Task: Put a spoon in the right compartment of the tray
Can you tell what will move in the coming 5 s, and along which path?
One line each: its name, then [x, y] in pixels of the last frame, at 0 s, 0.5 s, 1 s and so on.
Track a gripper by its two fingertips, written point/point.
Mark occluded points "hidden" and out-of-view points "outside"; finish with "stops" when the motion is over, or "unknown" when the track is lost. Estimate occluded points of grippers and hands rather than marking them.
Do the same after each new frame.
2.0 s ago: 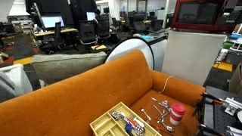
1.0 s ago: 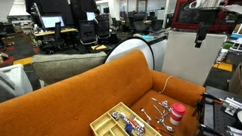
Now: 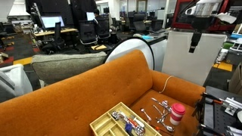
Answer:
gripper: [192, 47]/[191, 52] [177, 63]/[174, 70] [173, 66]/[169, 73] [172, 65]/[167, 73] [162, 79]/[158, 86] [156, 87]/[151, 94] [156, 87]/[151, 94] [152, 94]/[147, 100] [150, 102]/[144, 107] stops

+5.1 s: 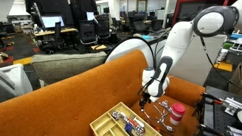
small silver spoon: [146, 114] [146, 114] [146, 114] [146, 114] [146, 114] [145, 113] [141, 108] [137, 103] [133, 104] [130, 109] [127, 115]
gripper: [149, 103]/[143, 108] [149, 108]/[143, 113] [148, 111]/[141, 116] [147, 111]/[142, 114] [146, 114]/[145, 114] [145, 113]/[145, 113] [145, 109]/[145, 109] [141, 100]/[141, 100] [130, 104]/[130, 104] [128, 112]/[128, 112] [127, 114]/[125, 116]

